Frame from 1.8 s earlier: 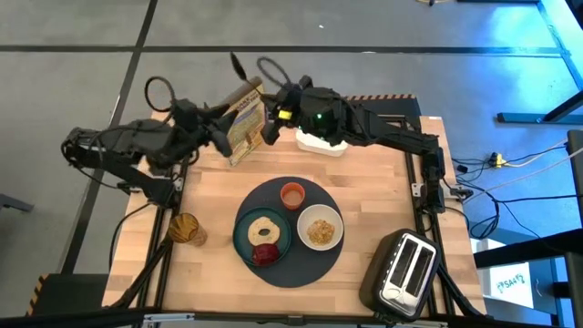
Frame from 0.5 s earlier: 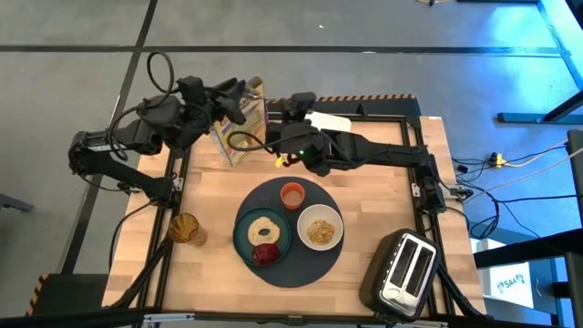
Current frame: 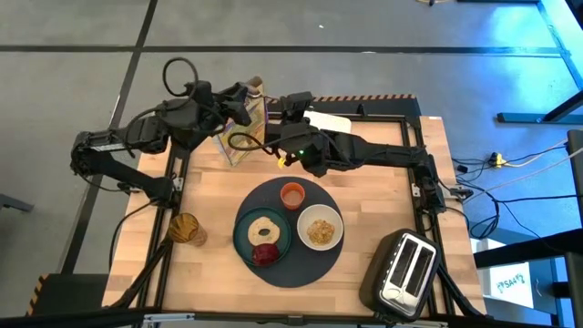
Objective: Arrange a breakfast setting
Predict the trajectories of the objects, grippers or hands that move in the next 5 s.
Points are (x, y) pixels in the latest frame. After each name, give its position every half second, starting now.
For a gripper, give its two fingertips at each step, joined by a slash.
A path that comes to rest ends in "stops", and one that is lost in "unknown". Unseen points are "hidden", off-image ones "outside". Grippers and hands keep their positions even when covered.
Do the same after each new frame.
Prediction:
metal spoon: (265, 97) (264, 88) (265, 89) (266, 89) (262, 91) (260, 90) (259, 88) (259, 87) (249, 90) (246, 123) (244, 164)
robot's left gripper: (238, 86)/(247, 87) (246, 82)/(247, 82) (251, 82)/(251, 82) (247, 77)/(249, 75) (248, 81)/(250, 79) (239, 90)/(241, 87) (246, 82)/(249, 79) (248, 77)/(248, 77) (235, 66)/(235, 66) (218, 93)/(218, 93) (242, 161)/(242, 161)
robot's right gripper: (284, 98)/(284, 98) (281, 94)/(281, 94) (279, 97)/(279, 97) (279, 97)/(279, 97) (277, 98)/(277, 98) (277, 96)/(277, 96) (276, 95)/(276, 95) (276, 98)/(276, 97) (270, 118)/(278, 105) (259, 190)/(260, 172) (282, 174)/(282, 157)

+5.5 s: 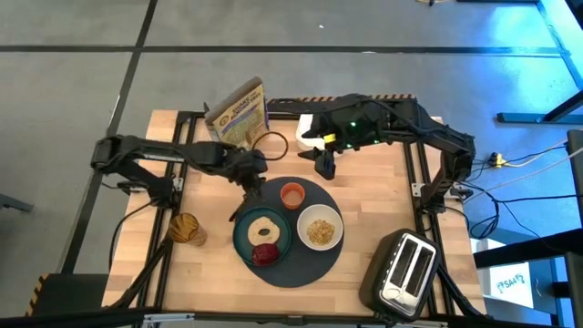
metal spoon: (242, 204) (252, 197) stops
robot's left gripper: (259, 181)/(259, 181) (270, 185)/(270, 185) (268, 184)/(269, 186) (267, 169)/(269, 173) (254, 148)/(255, 153) (235, 159)/(235, 162) (242, 169)/(242, 170) (235, 174)/(235, 174) (226, 170)/(226, 170) (229, 173)/(229, 173) (227, 175)/(227, 175)
robot's right gripper: (299, 154)/(303, 137) (303, 155)/(308, 138) (307, 155)/(312, 139) (313, 141)/(320, 124) (291, 141)/(296, 125) (279, 161)/(279, 157) (322, 150)/(322, 150) (343, 162)/(343, 162) (349, 175)/(349, 175) (350, 175)/(350, 175) (359, 181)/(359, 181)

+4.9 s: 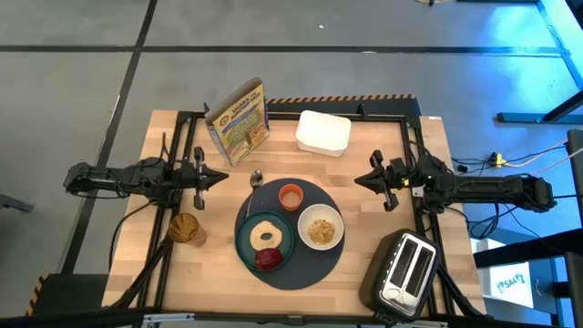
robot's left gripper: (230, 176)/(230, 176) (223, 176)/(223, 176) (230, 187)/(230, 187) (231, 192)/(231, 192) (231, 190)/(231, 190) (227, 199)/(227, 199) (228, 199)/(228, 199) stops
robot's right gripper: (354, 180)/(354, 180) (369, 178)/(369, 178) (371, 193)/(371, 193) (368, 184)/(368, 184) (369, 207)/(369, 207) (380, 208)/(380, 208) (374, 201)/(374, 201) (374, 202)/(374, 202) (374, 202)/(374, 202) (388, 224)/(388, 224) (391, 227)/(391, 227)

